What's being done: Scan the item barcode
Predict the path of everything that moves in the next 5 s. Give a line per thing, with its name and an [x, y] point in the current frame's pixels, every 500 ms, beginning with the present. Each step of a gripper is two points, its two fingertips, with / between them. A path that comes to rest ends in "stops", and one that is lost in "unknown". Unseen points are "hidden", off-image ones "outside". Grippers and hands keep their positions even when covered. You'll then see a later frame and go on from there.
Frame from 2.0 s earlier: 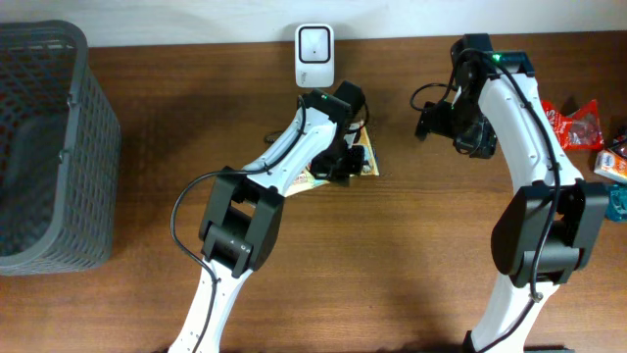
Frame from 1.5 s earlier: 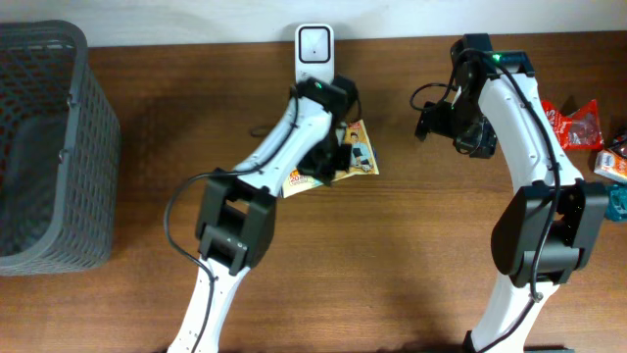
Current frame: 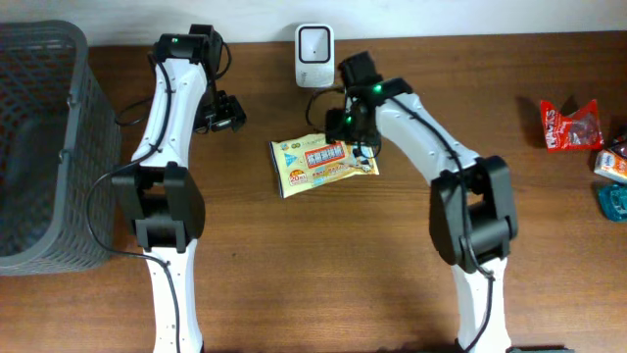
yellow wet wipes packet: [324, 160] [326, 163] [328, 167] [328, 165] [323, 149] [321, 112] [320, 75] [319, 55] [321, 59] [329, 73] [335, 68]
robot's right gripper: [328, 137]/[354, 139] [343, 158]/[369, 158] [323, 160]/[347, 136] [328, 183]/[338, 156] [329, 156]/[329, 155] [336, 67]/[337, 67] [311, 72]/[312, 72] [323, 52]/[323, 52] [320, 68]/[321, 69] [326, 80]/[326, 81] [336, 86]/[336, 86]

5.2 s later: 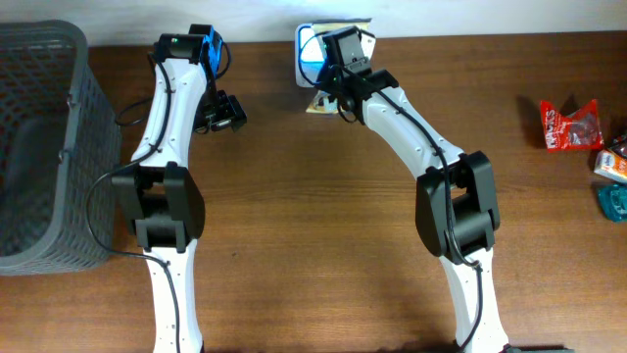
yellow wet wipes packet: [338, 66] [325, 63] [526, 67] [547, 100] [569, 133] [586, 159] stops
robot's right gripper: [335, 73]/[336, 73] [328, 72]/[328, 72] [543, 58]/[543, 58] [615, 127]/outside outside [526, 136]/[582, 169] [475, 197]/[533, 217] [460, 181]/[514, 199] [455, 205]/[500, 216] [450, 207]/[497, 207] [442, 213]/[488, 213]

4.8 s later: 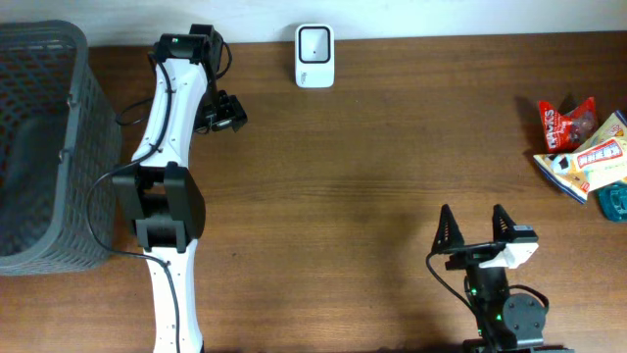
robot's left gripper: [192, 146]/[234, 131] [192, 146]/[234, 131] [192, 146]/[234, 131] [192, 146]/[234, 131] [192, 146]/[234, 131] [192, 146]/[234, 131] [187, 136]/[230, 119] [137, 101]/[193, 71] [123, 136]/[183, 105] [160, 179]/[213, 166] [171, 226]/[220, 220]

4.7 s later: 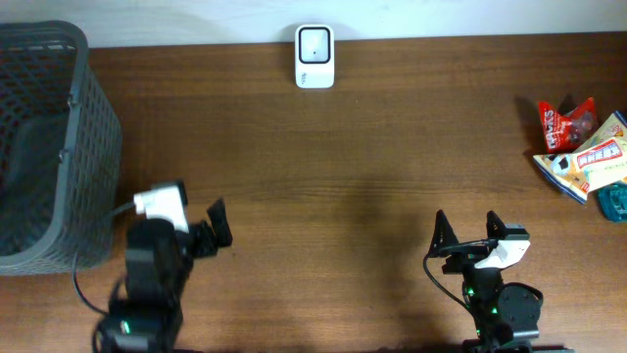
robot's left gripper: [169, 212]/[219, 203] [168, 221]/[217, 215] [163, 225]/[212, 219] stops

